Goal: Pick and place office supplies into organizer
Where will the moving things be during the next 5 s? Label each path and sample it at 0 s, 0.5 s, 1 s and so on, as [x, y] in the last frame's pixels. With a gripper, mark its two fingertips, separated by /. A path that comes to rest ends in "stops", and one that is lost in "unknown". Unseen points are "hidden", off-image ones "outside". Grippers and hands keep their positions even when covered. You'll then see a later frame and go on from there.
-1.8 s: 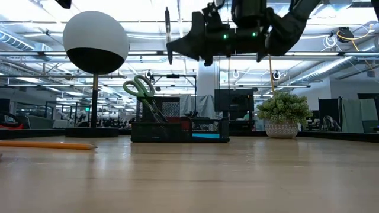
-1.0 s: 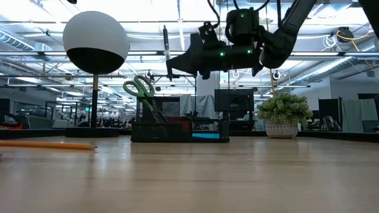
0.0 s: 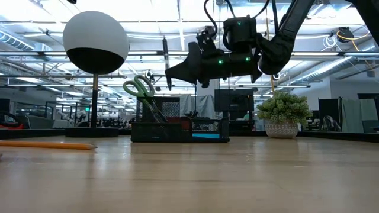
black and clear pen: [167, 63] [162, 88] [159, 108] stops
robot's left gripper: outside outside outside outside [89, 27]/[76, 20] [81, 52]/[68, 42] [61, 49]/[50, 31] [5, 82]/outside [23, 112]/outside [36, 122]/[10, 125] [38, 132]/[12, 135]
robot's right gripper: [168, 71]/[169, 73] [167, 71]/[171, 75] [165, 53]/[169, 58] [166, 31]/[169, 38] [170, 21]/[172, 29] [171, 16]/[173, 24] stops

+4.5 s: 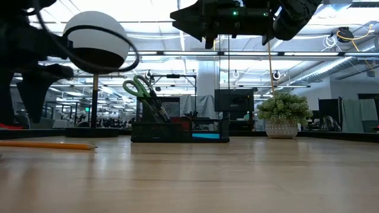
robot's left gripper: [36, 122]/[10, 125] [38, 132]/[12, 135] [30, 150]/[4, 154] [33, 148]/[6, 151] [23, 149]/[18, 149] [20, 149]/[19, 149] [12, 151]/[10, 151] [11, 152]/[3, 153] [2, 158]/outside outside outside

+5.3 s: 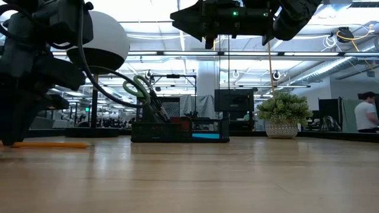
orange mechanical pencil: [35, 144] [31, 144] [27, 144] [33, 133] [39, 127] [54, 125] [102, 88] [129, 53] [144, 44] [160, 36] [167, 39]
robot's left gripper: outside [3, 145]/[3, 145] outside [18, 127]/[18, 127] [19, 127]/[19, 127] [42, 126]/[42, 126] [91, 92]/[91, 92] [121, 61]/[121, 61] [145, 41]/[145, 41] [158, 49]/[159, 49] [161, 51]/[161, 50]
robot's right gripper: [171, 16]/[173, 22] [171, 16]/[173, 22] [171, 16]/[173, 22] [171, 17]/[173, 23] [174, 11]/[176, 18] [178, 14]/[179, 20] [178, 14]/[179, 21] outside/[183, 3] outside stops

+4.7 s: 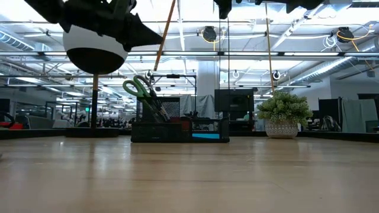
orange mechanical pencil: [166, 32] [168, 44] [170, 57] [172, 66] [172, 71] [175, 83] [178, 96] stops
robot's left gripper: [163, 41]/[163, 41] [160, 53]/[160, 53] [168, 64]/[168, 63] [170, 74]/[171, 74] [170, 73]/[171, 71] [170, 68]/[171, 63] [158, 47]/[157, 41] [137, 42]/[132, 35] [108, 56]/[94, 48] [64, 61]/[37, 53] [7, 83]/outside

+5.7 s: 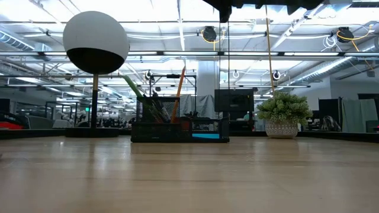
robot's right gripper: outside [196, 4]/[195, 11] [204, 17]/[202, 24] [208, 13]/[206, 21] stops

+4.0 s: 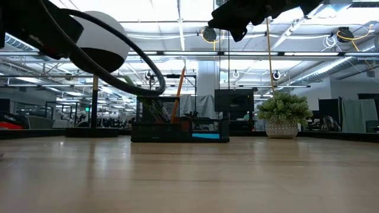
green-handled scissors: [146, 104] [146, 104] [146, 104] [146, 104] [146, 104] [146, 104] [146, 104] [146, 104] [146, 104] [139, 104] [138, 103]
yellow wooden pencil: hidden hidden hidden hidden hidden [165, 182] [214, 173] [249, 168] [278, 164] [298, 161] [314, 159]
small green plastic item: hidden hidden hidden hidden hidden [38, 99] [98, 93] [132, 96] [158, 103] [161, 122] [162, 130]
robot's left gripper: outside outside outside outside outside [33, 91]/[33, 90] [98, 91]/[99, 91] [133, 94]/[134, 94] [161, 97]/[161, 97] [153, 127]/[153, 127] [160, 127]/[161, 128]
robot's right gripper: [211, 14]/[208, 22] [211, 14]/[208, 22] [211, 14]/[208, 22] [211, 14]/[208, 22] [211, 14]/[208, 22] [211, 14]/[208, 22] [210, 13]/[207, 21] outside/[211, 9] outside outside outside

